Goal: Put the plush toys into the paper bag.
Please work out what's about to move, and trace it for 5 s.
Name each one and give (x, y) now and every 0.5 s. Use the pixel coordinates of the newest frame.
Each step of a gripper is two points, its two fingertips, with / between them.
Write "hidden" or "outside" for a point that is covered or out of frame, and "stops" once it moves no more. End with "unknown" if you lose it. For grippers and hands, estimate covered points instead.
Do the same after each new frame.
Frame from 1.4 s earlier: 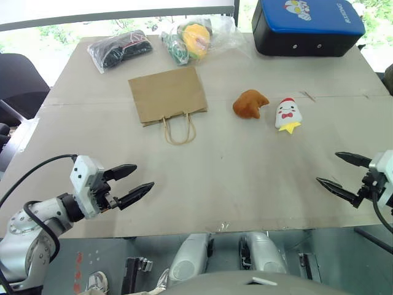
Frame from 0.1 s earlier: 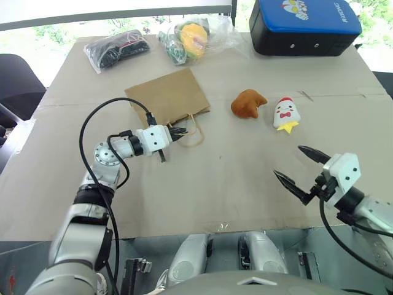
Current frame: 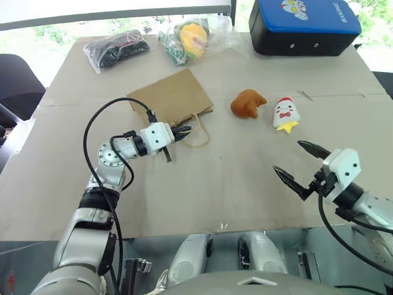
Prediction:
brown paper bag: (171, 100) (179, 115) (186, 130) (191, 143) (186, 142) (180, 141) (176, 131) (175, 127) (165, 124) (159, 121) (179, 121)
brown plush toy: (247, 103) (246, 103) (245, 103) (244, 103) (244, 103) (244, 103) (243, 103) (243, 102) (242, 102) (240, 94) (234, 73)
left gripper: (192, 127)/(191, 130) (196, 116)/(196, 119) (201, 104)/(201, 107) (205, 95)/(206, 98) (204, 91)/(204, 94) (202, 86)/(203, 89) (188, 59)/(189, 63) (172, 67)/(174, 71) (156, 76)/(158, 79) (142, 72)/(144, 76) (155, 57)/(158, 60)
right gripper: (297, 141)/(273, 167) (274, 139)/(257, 156) (250, 136)/(241, 146) (231, 135)/(228, 140) (215, 139)/(213, 144) (199, 142)/(197, 148) (193, 143)/(191, 150) (205, 127)/(197, 139) (231, 102)/(222, 114) (244, 88)/(238, 96) (241, 68)/(238, 78)

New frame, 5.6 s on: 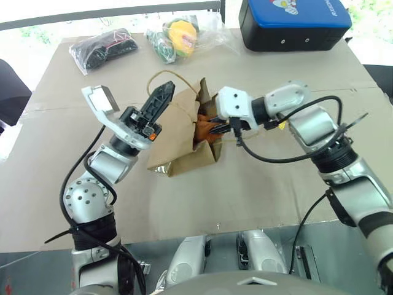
brown paper bag: (186, 131) (184, 133) (180, 135) (166, 136) (167, 136) (170, 130) (181, 138) (190, 147) (190, 151) (204, 115) (193, 124)
brown plush toy: (207, 128) (208, 128) (221, 134) (225, 165) (225, 168) (221, 133) (208, 134) (194, 135) hidden (205, 115) (195, 122)
left gripper: (172, 82)/(174, 85) (157, 88)/(160, 91) (148, 85)/(151, 88) (126, 79)/(130, 82) (137, 81)/(141, 83) (147, 73)/(151, 76) (170, 73)/(173, 76) (190, 75)/(193, 78) (192, 77)/(195, 81) (171, 66)/(174, 69) (171, 85)/(173, 88)
right gripper: (208, 120)/(209, 131) (205, 114)/(208, 137) (248, 88)/(242, 107) (245, 101)/(239, 120) (226, 163)/(228, 172) (228, 128)/(225, 136) (212, 128)/(211, 136) (195, 130)/(195, 136) (193, 125)/(204, 156) (262, 67)/(251, 97) (282, 106)/(278, 116)

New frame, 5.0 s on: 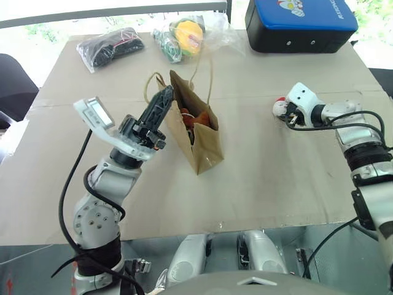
brown paper bag: (193, 124) (198, 122) (196, 123) (192, 124) (190, 125) (192, 124) (185, 104) (192, 119) (199, 118) (201, 115) (205, 116)
white chicken plush toy: (284, 111) (251, 34) (206, 106) (198, 109) (192, 111) (193, 109) (187, 79) (204, 101) (209, 100) (209, 97) hidden
left gripper: (171, 85)/(173, 88) (172, 73)/(174, 76) (172, 74)/(174, 77) (161, 80)/(164, 83) (157, 77)/(160, 81) (157, 73)/(160, 76) (119, 33)/(122, 36) (170, 67)/(173, 70) (164, 121)/(177, 133) (167, 122)/(189, 132) (170, 117)/(188, 124)
right gripper: (282, 106)/(278, 116) (246, 35)/(242, 39) (204, 99)/(198, 111) (205, 81)/(201, 104) (244, 50)/(231, 71) (201, 66)/(195, 73) (200, 4)/(196, 8) (235, 87)/(223, 101) (214, 130)/(211, 136) (200, 142)/(199, 147) (230, 144)/(226, 155)

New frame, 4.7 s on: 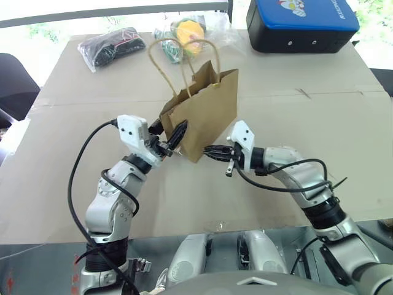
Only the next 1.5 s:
brown paper bag: (200, 112) (208, 118) (216, 124) (220, 128)
left gripper: (166, 118)/(187, 120) (172, 117)/(189, 126) (179, 116)/(192, 132) (173, 114)/(181, 130)
right gripper: (204, 148)/(203, 152) (247, 142)/(242, 156) (290, 135)/(281, 160) (321, 136)/(309, 167)

